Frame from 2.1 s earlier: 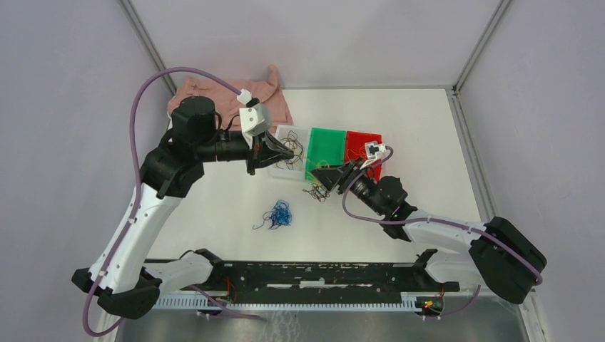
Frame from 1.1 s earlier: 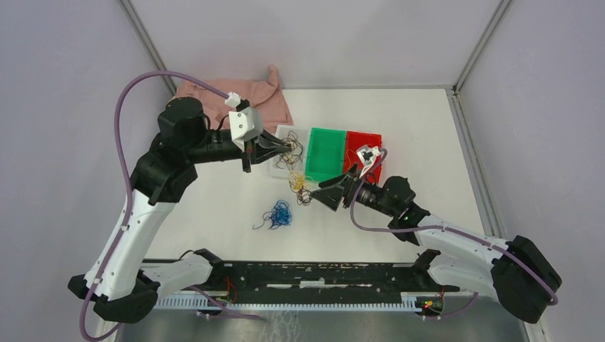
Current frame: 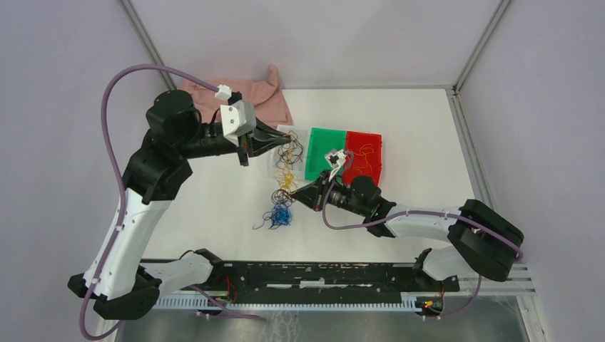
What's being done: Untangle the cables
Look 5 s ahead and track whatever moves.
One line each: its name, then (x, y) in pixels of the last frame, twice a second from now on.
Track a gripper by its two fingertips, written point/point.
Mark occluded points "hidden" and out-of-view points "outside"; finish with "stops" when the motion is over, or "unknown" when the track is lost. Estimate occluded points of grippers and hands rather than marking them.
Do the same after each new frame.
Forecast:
yellow cable: (285, 176) (300, 157) (295, 169) (294, 167) (293, 164) (300, 168) (309, 170) (305, 156) (263, 131) (282, 177) (282, 159)
thin yellow cable: (285, 178) (301, 159) (295, 171) (294, 169) (293, 165) (303, 170) (312, 172) (307, 158) (263, 134) (283, 180) (282, 161)
dark brown cable: (281, 197) (292, 199) (297, 198) stops
robot's left gripper: (291, 139)/(291, 139) (282, 117)/(282, 117) (287, 126)/(287, 126) (289, 134)/(289, 134) (289, 135)/(289, 135) (287, 136)/(287, 136) (285, 139)/(285, 139) (276, 125)/(276, 125) (257, 100)/(257, 100) (277, 127)/(277, 127) (280, 130)/(280, 130)
robot's right gripper: (291, 194)/(291, 193) (315, 206)/(315, 206) (309, 181)/(320, 172) (301, 182)/(306, 174) (300, 174)/(307, 167) (313, 160)/(313, 160) (323, 172)/(323, 172) (350, 169)/(350, 169) (360, 166)/(363, 166) (300, 169)/(307, 155) (287, 174)/(291, 164)

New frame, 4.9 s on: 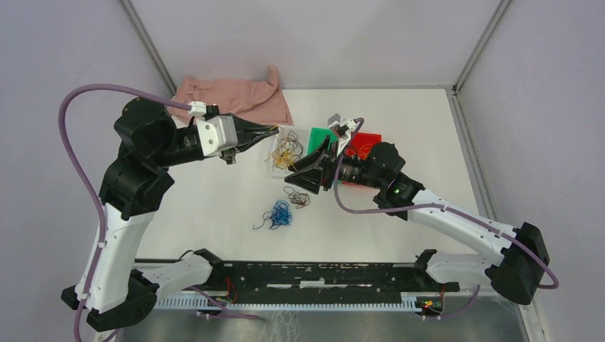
yellow cable: (282, 158) (282, 166) (280, 173) (304, 165) (316, 154) (300, 120) (172, 35) (196, 70) (254, 131) (261, 151) (265, 160)
thin yellow cable: (282, 160) (282, 168) (281, 175) (308, 167) (346, 152) (352, 147) (377, 165) (370, 163) (362, 152) (361, 152) (361, 161)
robot's left gripper: (280, 130)/(280, 130) (280, 132)/(280, 132) (280, 131)/(280, 131) (279, 132)/(279, 132) (272, 132)/(272, 132) (236, 87)/(236, 87) (150, 3)/(150, 3) (176, 47)/(176, 47) (235, 101)/(235, 101) (244, 116)/(244, 116) (252, 122)/(252, 122)
robot's right gripper: (286, 177)/(289, 167) (292, 171)/(298, 162) (290, 169)/(291, 167) (314, 160)/(314, 160) (371, 149)/(371, 149) (396, 157)/(396, 157) (405, 163)/(405, 163) (405, 154)/(405, 154) (391, 129)/(391, 129) (379, 128)/(379, 128) (358, 143)/(372, 143)

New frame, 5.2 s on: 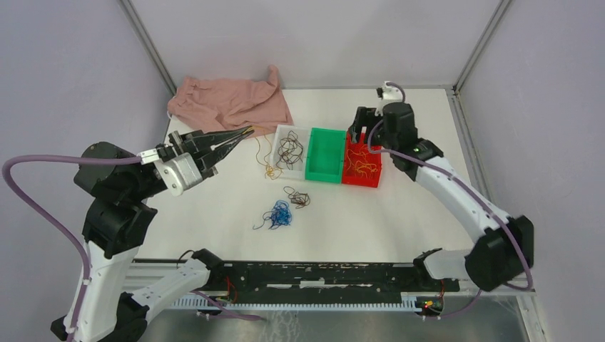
yellow cable: (268, 163) (281, 178) (283, 180) (287, 177) (288, 165) (284, 148) (291, 146) (321, 141) (357, 134) (358, 128) (362, 117)
robot's left gripper: (257, 127)/(257, 127) (273, 138)/(273, 138) (274, 138)/(274, 138) (275, 142)/(275, 142) (273, 138)/(284, 176) (282, 143)/(292, 169) (283, 147)/(283, 148) (269, 138)/(269, 138) (272, 140)/(287, 170) (269, 139)/(286, 164) (267, 137)/(285, 162)
robot's right gripper: (350, 129)/(372, 129) (314, 138)/(317, 119) (281, 173)/(279, 153) (278, 158)/(278, 158) (285, 143)/(285, 143) (284, 136)/(284, 136) (287, 137)/(287, 137) (328, 129)/(328, 129) (366, 115)/(366, 115) (379, 120)/(379, 120) (379, 125)/(379, 125)

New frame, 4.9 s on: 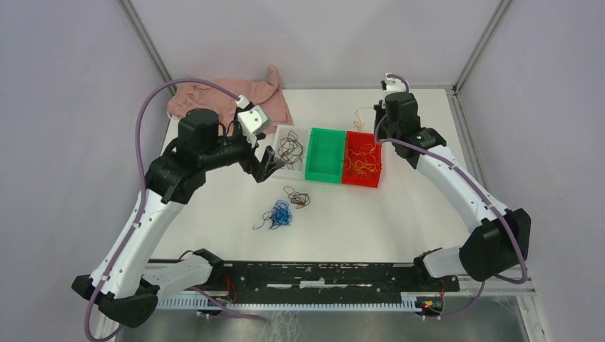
yellow cable: (361, 117) (367, 119) (375, 109) (381, 97) (373, 111) (371, 124) (380, 113) (377, 119) (366, 140) (361, 158) (359, 161)
robot's right gripper: (380, 123)/(380, 123) (382, 120)/(382, 120) (385, 108)/(385, 108) (392, 81)/(392, 81) (387, 98)/(387, 98) (379, 129)/(379, 129) (395, 97)/(395, 97) (392, 101)/(392, 101) (378, 132)/(378, 132) (371, 142)/(371, 142) (363, 148)/(363, 148)

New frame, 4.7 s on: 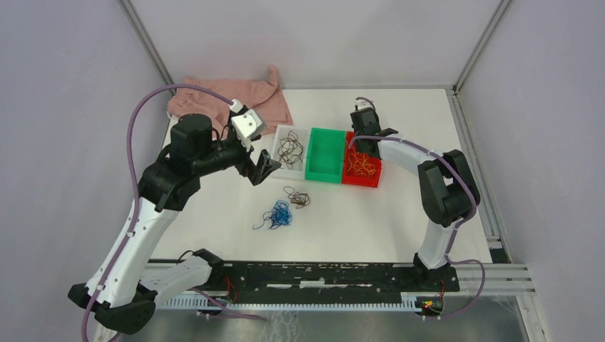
robot's left gripper: (263, 138)/(281, 163) (263, 141)/(280, 166) (260, 141)/(278, 166) (259, 141)/(277, 165) (258, 141)/(276, 165) (258, 141)/(276, 165) (258, 141)/(276, 165) (258, 141)/(276, 165) (258, 141)/(276, 165) (253, 155)/(270, 175) (247, 154)/(263, 173)
robot's right gripper: (367, 145)/(367, 145) (360, 144)/(366, 143) (358, 127)/(369, 125) (334, 137)/(345, 133) (343, 137)/(344, 137) (355, 133)/(355, 133) (363, 142)/(371, 142) (363, 136)/(365, 136) (362, 158)/(362, 158) (357, 133)/(370, 133) (303, 184)/(313, 177)

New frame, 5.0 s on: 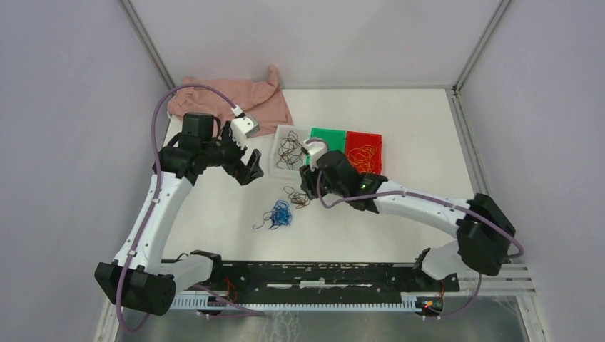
dark brown cable: (298, 197) (296, 197) (285, 192) (275, 190) (269, 196) (270, 192) (274, 183) (276, 178) (280, 165) (287, 159) (288, 150)
robot's left gripper: (247, 154)/(263, 173) (246, 155)/(262, 176) (248, 161)/(263, 183) (256, 171)/(265, 195) (261, 187)/(263, 199) (264, 191)/(264, 191) (263, 175)/(263, 175) (267, 176)/(267, 176) (269, 175)/(269, 175) (273, 155)/(273, 155) (277, 129)/(277, 129)
robot's right gripper: (303, 185)/(312, 179) (298, 205)/(303, 198) (298, 195)/(298, 195) (281, 194)/(281, 194) (275, 201)/(275, 201) (274, 197)/(274, 197) (298, 178)/(303, 174) (271, 179)/(280, 166) (277, 172)/(288, 162) (304, 156)/(320, 149) (327, 150)/(344, 145)

